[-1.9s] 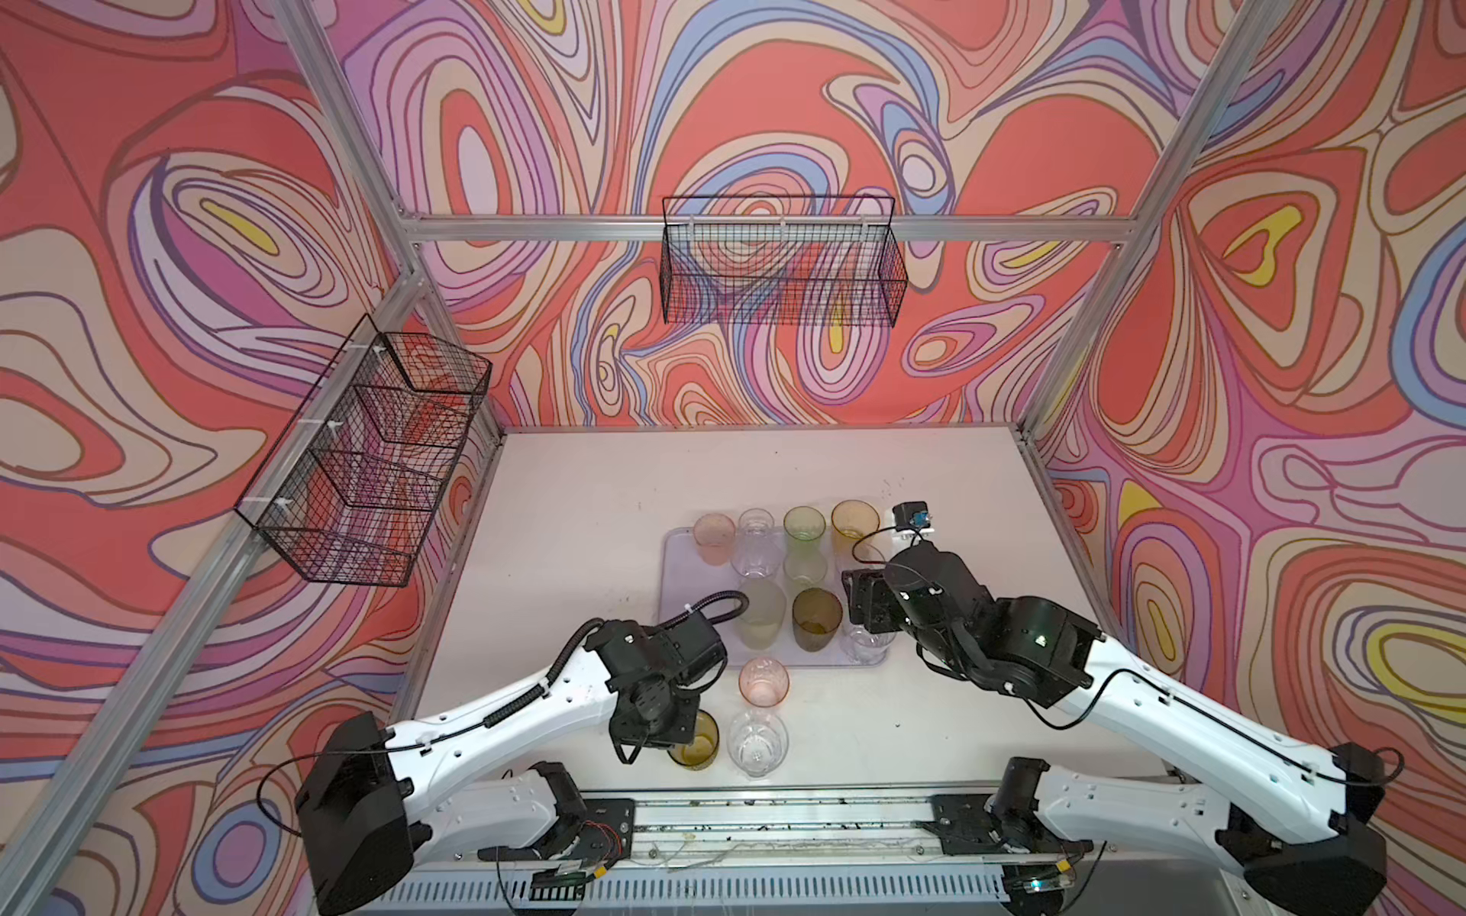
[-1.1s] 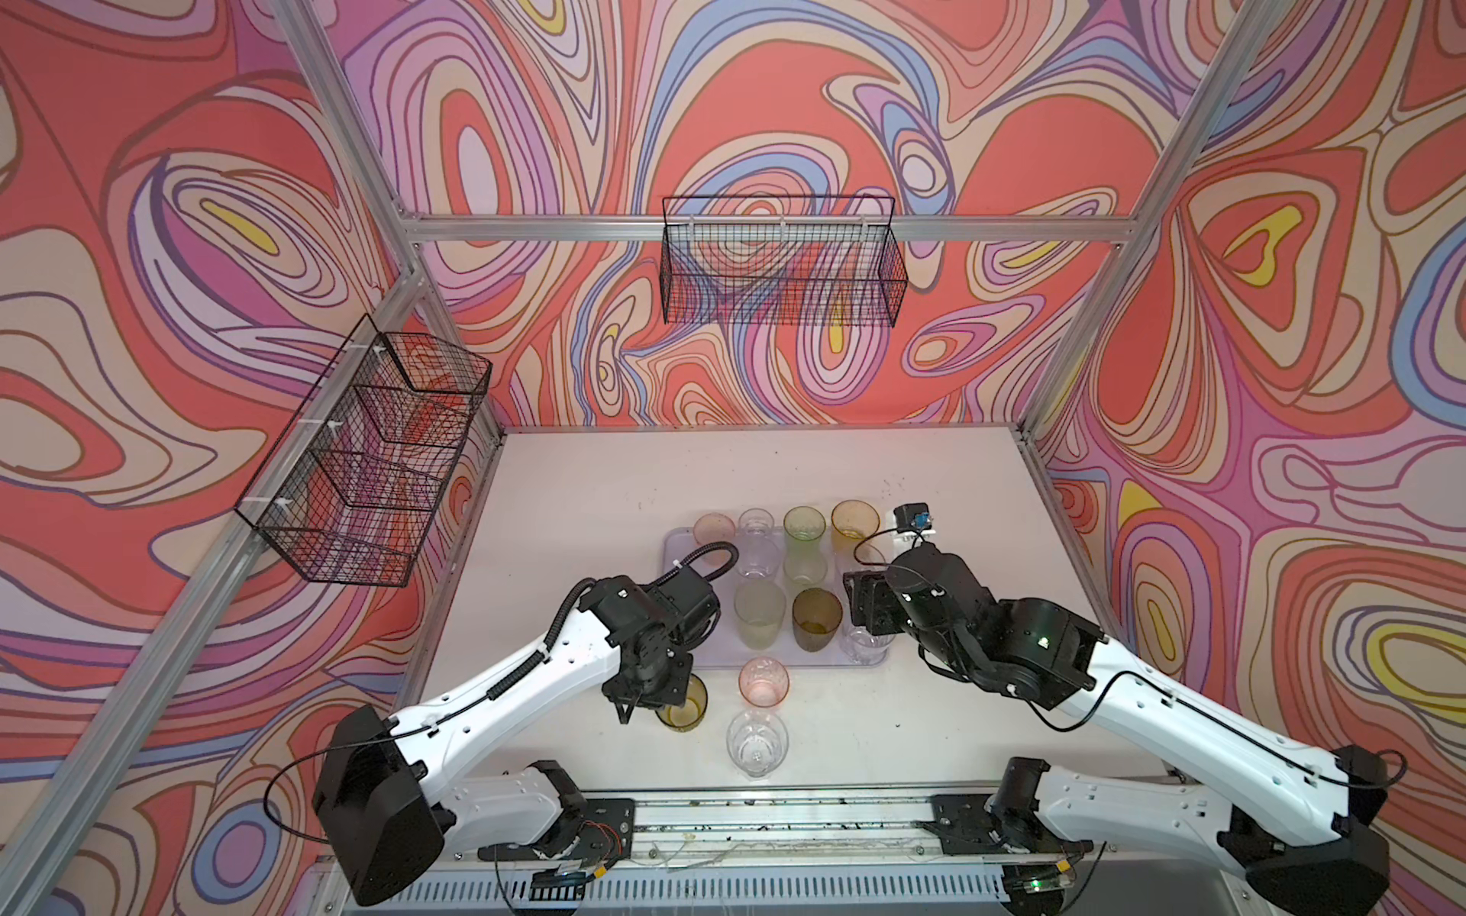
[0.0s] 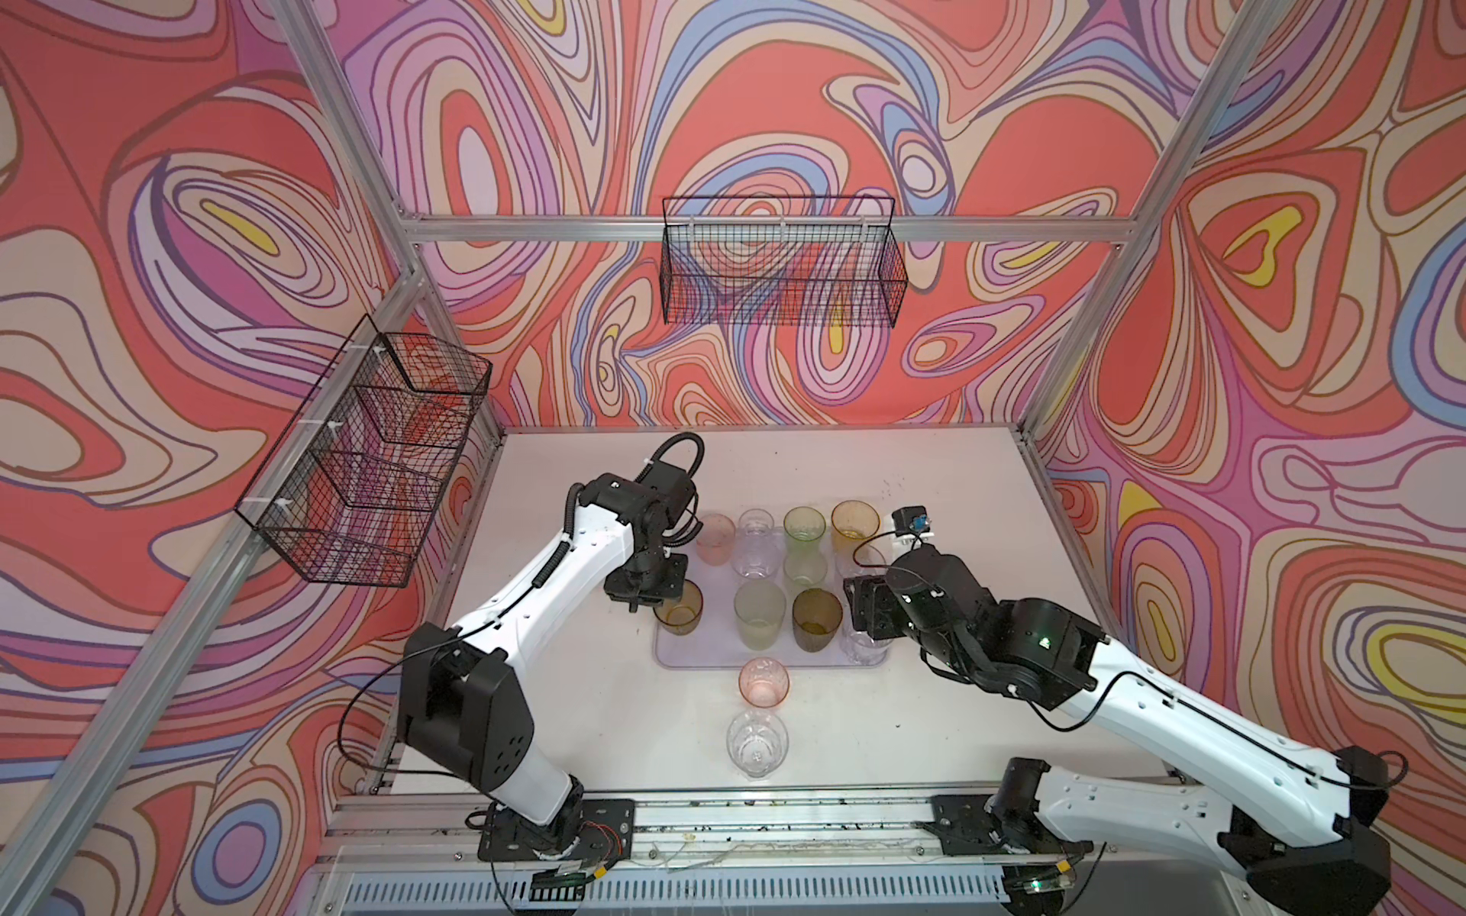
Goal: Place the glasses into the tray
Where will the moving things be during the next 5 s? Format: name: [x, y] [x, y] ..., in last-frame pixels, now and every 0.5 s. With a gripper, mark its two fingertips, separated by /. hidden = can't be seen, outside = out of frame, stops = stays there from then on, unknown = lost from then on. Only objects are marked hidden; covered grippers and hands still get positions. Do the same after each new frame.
amber glass: [678, 607] [699, 584] [706, 577] stops
robot's left gripper: [654, 603]/[657, 603] [677, 579]/[680, 580] [685, 573]/[688, 573] [689, 573]/[691, 574] [685, 573]/[696, 575] [675, 559]/[693, 561] [653, 582]/[678, 584] [662, 637]/[691, 643] [681, 686]/[709, 699] [706, 708]/[732, 722] [721, 720]/[741, 732]

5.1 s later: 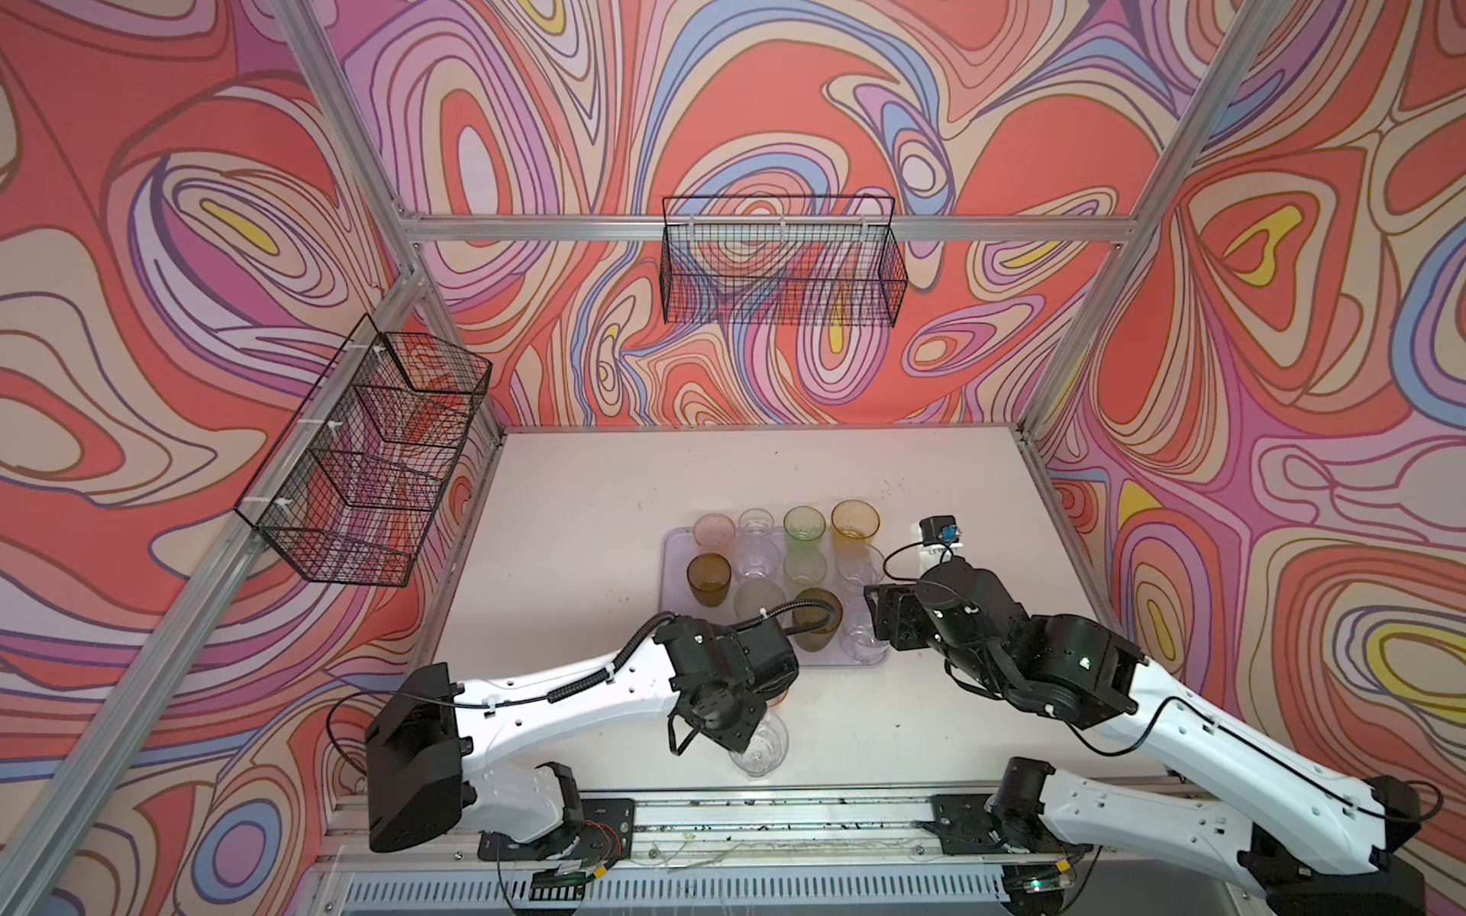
clear glass: [756, 740] [754, 741] [745, 746] [717, 746] [687, 724] [683, 680] [706, 632] [709, 626] [710, 625] hidden hidden
robot's left gripper: [721, 721]/[740, 732] [726, 727]/[736, 733] [726, 732]/[727, 733] [690, 729]/[692, 731] [659, 711]/[661, 712] [653, 673]/[656, 674] [678, 628]/[681, 629] [685, 619]/[688, 619] [679, 618]/[700, 620] [677, 613]/[706, 615] [700, 668]/[728, 671]

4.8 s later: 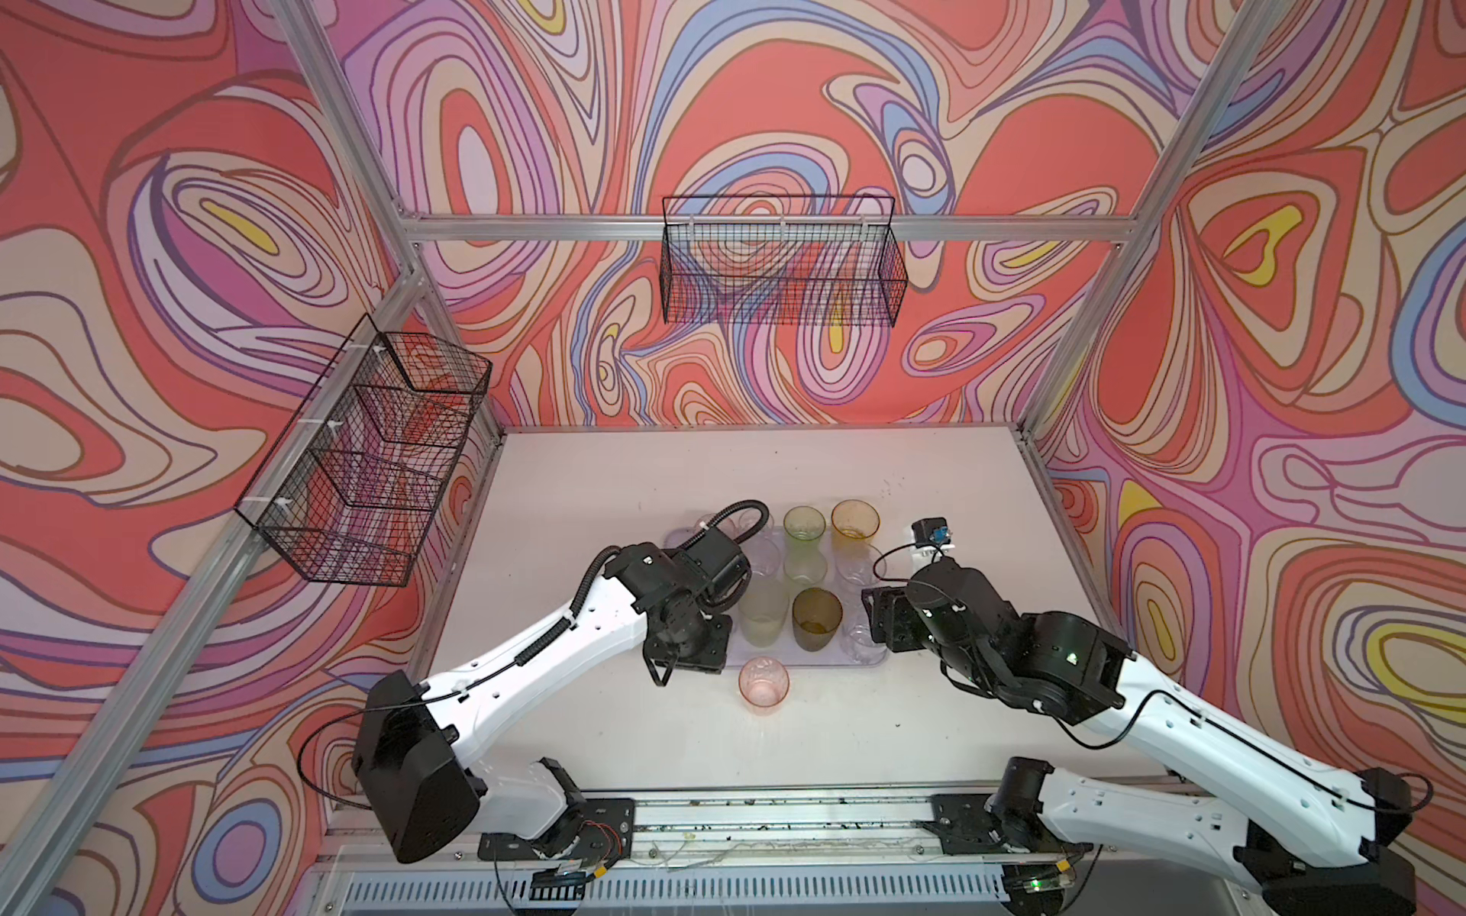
pink glass: [763, 682] [763, 682] [762, 684] [761, 689] [764, 684] [744, 676] [687, 655] [657, 619] [656, 588] [669, 586] [671, 595]
robot's left gripper: [689, 659]/[718, 662] [721, 676]/[747, 679] [733, 690]/[749, 692] [740, 689]/[743, 690] [738, 684]/[740, 684] [726, 675]/[728, 675] [653, 653]/[655, 653] [614, 617]/[616, 617] [635, 591]/[637, 591] [649, 588]/[651, 588] [649, 597]/[651, 597]

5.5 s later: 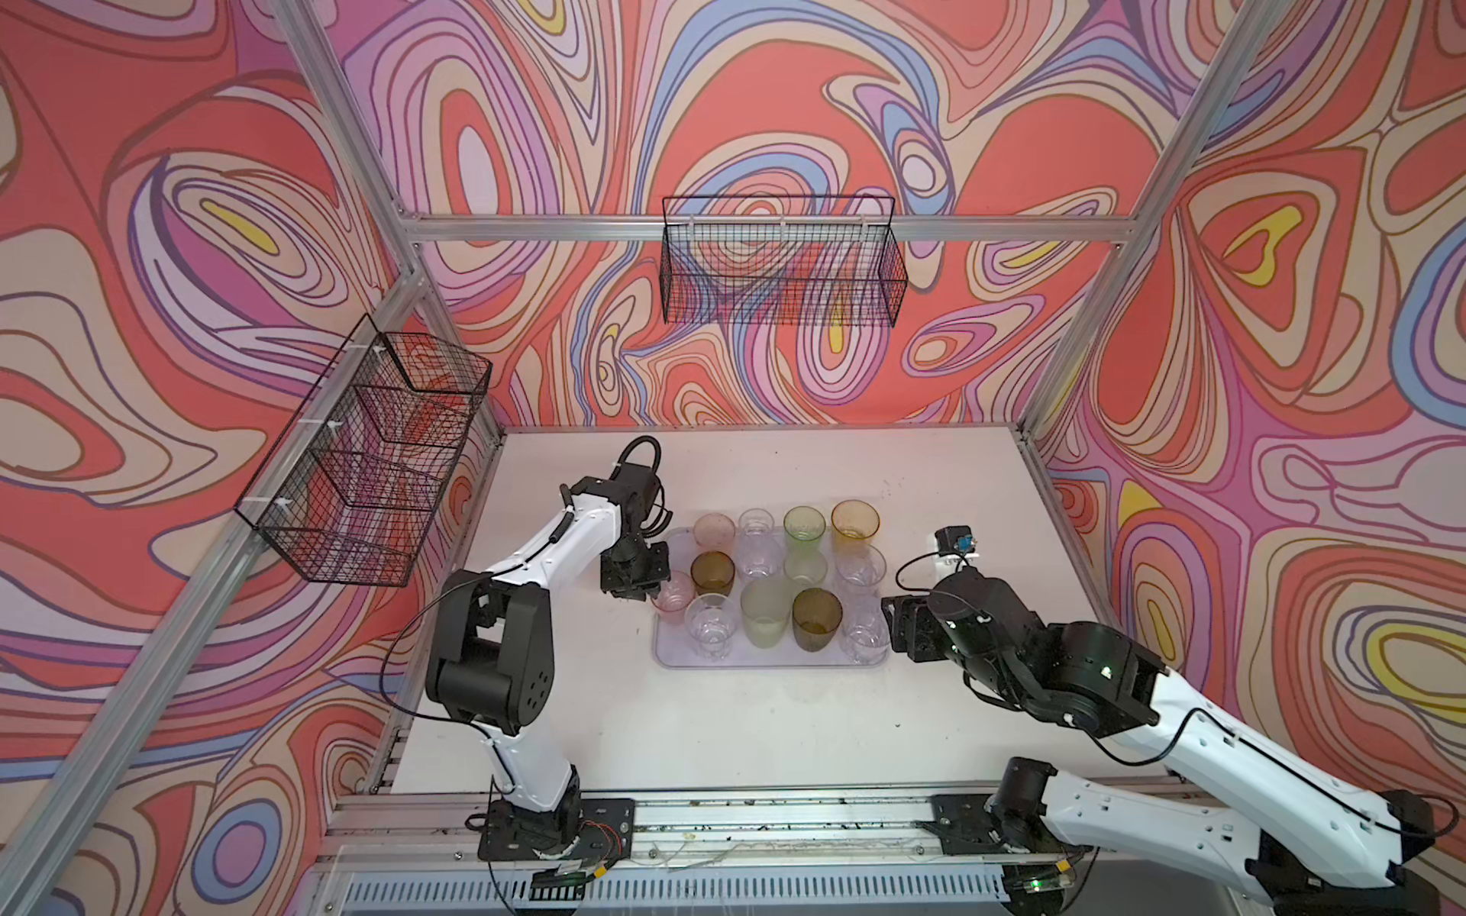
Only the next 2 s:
robot's left gripper: [646, 598]/[657, 596] [639, 592]/[663, 587] [596, 533]/[657, 527] [561, 545]/[617, 540] [568, 559]/[622, 559]
robot's right gripper: [883, 603]/[934, 599] [880, 600]/[938, 596] [893, 538]/[961, 532] [957, 489]/[1016, 498] [939, 539]/[991, 546]

